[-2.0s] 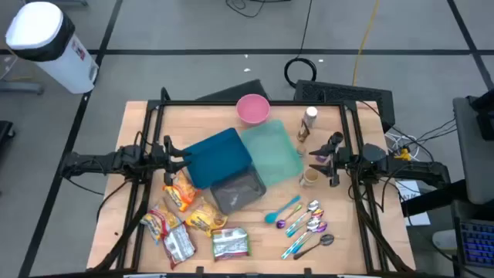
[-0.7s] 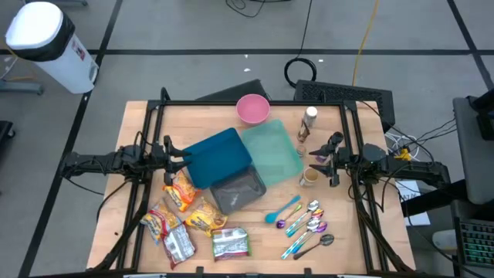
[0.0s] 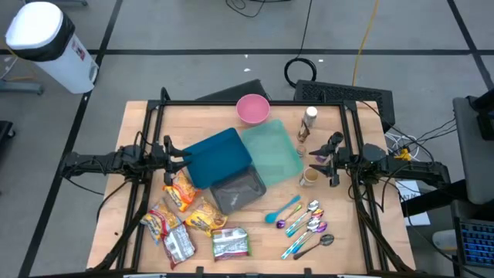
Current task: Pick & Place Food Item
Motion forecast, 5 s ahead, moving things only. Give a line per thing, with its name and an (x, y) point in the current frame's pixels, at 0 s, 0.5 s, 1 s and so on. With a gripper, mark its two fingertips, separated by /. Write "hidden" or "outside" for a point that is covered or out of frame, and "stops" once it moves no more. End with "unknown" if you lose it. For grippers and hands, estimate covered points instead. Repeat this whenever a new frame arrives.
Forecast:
robot's left gripper: (192, 154)/(193, 161) (192, 154)/(193, 161) (192, 154)/(193, 161) (192, 154)/(193, 161) (192, 154)/(193, 161) (192, 154)/(193, 161) (191, 152)/(191, 159) (187, 150)/(187, 156) (174, 163)/(181, 170) (172, 166)/(182, 174) (175, 170)/(186, 178)

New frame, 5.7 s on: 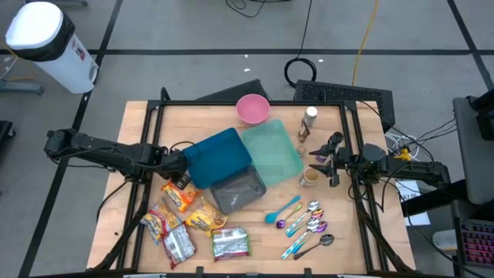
orange snack bag: (181, 192) (180, 192) (192, 171) (214, 157) (223, 140) (230, 137) (234, 137) (235, 138) (239, 137) (261, 130) (277, 130)
robot's left gripper: (180, 176)/(181, 178) (177, 177)/(177, 177) (189, 160)/(189, 160) (212, 146)/(212, 146) (219, 128)/(219, 128) (227, 123)/(227, 123) (231, 124)/(231, 124) (233, 125)/(233, 126) (234, 126)/(234, 127) (230, 116)/(230, 117) (231, 117)/(231, 118)
robot's right gripper: (309, 165)/(309, 154) (309, 165)/(309, 154) (309, 165)/(309, 154) (309, 165)/(309, 154) (311, 160)/(311, 150) (316, 139)/(318, 129) (265, 134)/(268, 122) (233, 133)/(236, 120) (233, 129)/(233, 126) (260, 122)/(260, 121) (274, 125)/(274, 125)

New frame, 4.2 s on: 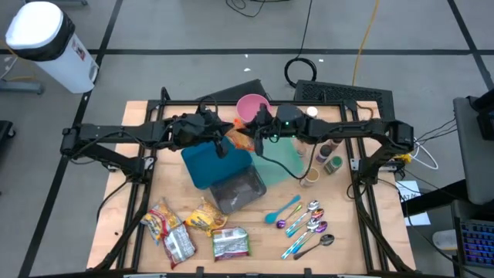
orange snack bag: (242, 136) (274, 126) (279, 132) stops
robot's left gripper: (233, 122)/(233, 123) (230, 116)/(231, 117) (230, 117)/(231, 118) (230, 117)/(231, 118) (230, 117)/(231, 118) (229, 126)/(233, 133) (203, 155)/(213, 165) (176, 193)/(189, 200) (151, 209)/(167, 212) stops
robot's right gripper: (238, 128)/(238, 127) (271, 120)/(271, 120) (276, 126)/(277, 126) (278, 123)/(279, 123) (277, 120)/(282, 115) (280, 123)/(284, 114) (285, 153)/(286, 142) (286, 172)/(285, 160) (288, 183)/(286, 171) stops

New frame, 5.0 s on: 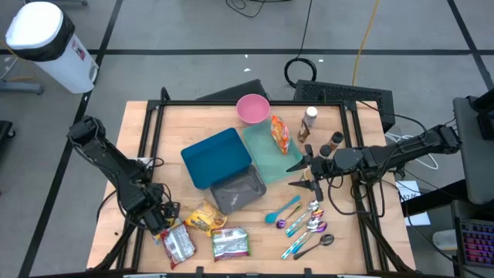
blue and yellow snack bag: (162, 222) (170, 225) (171, 225) (171, 225) (171, 225) (171, 225) (171, 225) (171, 225) (171, 225) (171, 224) (174, 215)
robot's left gripper: (153, 210)/(166, 211) (171, 210)/(178, 211) (172, 210)/(179, 211) (172, 210)/(179, 211) (170, 210)/(181, 211) (170, 210)/(181, 212) (160, 201)/(171, 202) (166, 199)/(178, 199) (167, 201)/(179, 202) (170, 201)/(177, 201) (170, 198)/(171, 198)

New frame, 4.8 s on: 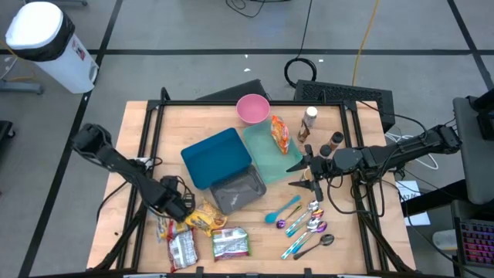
blue and yellow snack bag: (171, 222) (178, 201) (194, 173) (232, 147) (244, 142) (249, 145) (250, 150) (254, 147) (260, 141) (266, 135) (270, 134)
robot's left gripper: (173, 200)/(173, 201) (168, 184)/(168, 184) (192, 156)/(192, 156) (234, 128)/(234, 129) (251, 125)/(252, 125) (255, 135)/(255, 136) (259, 143)/(259, 144) (259, 143)/(259, 143) (243, 127)/(251, 142) (229, 136)/(237, 152) (224, 134)/(233, 150)
robot's right gripper: (288, 183)/(286, 172) (288, 183)/(286, 172) (287, 182)/(285, 170) (266, 166)/(268, 152) (252, 155)/(257, 139) (254, 156)/(259, 142) (255, 155)/(259, 144) (256, 152)/(256, 151) (264, 155)/(264, 155) (274, 124)/(274, 124) (271, 136)/(271, 136)

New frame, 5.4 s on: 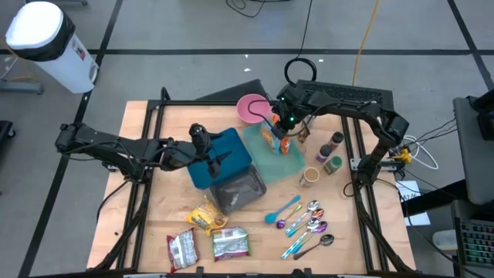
yellow snack bag: (206, 218) (206, 218) (206, 218) (206, 218) (206, 218) (206, 218) (207, 218) (209, 218) (209, 213) (218, 193) (239, 161)
robot's left gripper: (223, 134)/(232, 150) (223, 134)/(232, 150) (223, 134)/(232, 150) (223, 134)/(232, 150) (223, 151)/(229, 168) (208, 203)/(206, 221) (206, 212)/(202, 229) (205, 217)/(204, 223) (203, 214)/(203, 215) (217, 192)/(217, 192) (236, 159)/(236, 159)
robot's right gripper: (274, 132)/(274, 131) (276, 127)/(278, 125) (275, 122)/(280, 116) (263, 140)/(267, 131) (267, 158)/(268, 148) (272, 159)/(274, 149) (270, 159)/(272, 149) (270, 159)/(272, 149) (270, 159)/(272, 149) (269, 161)/(270, 151) (267, 170)/(267, 158)

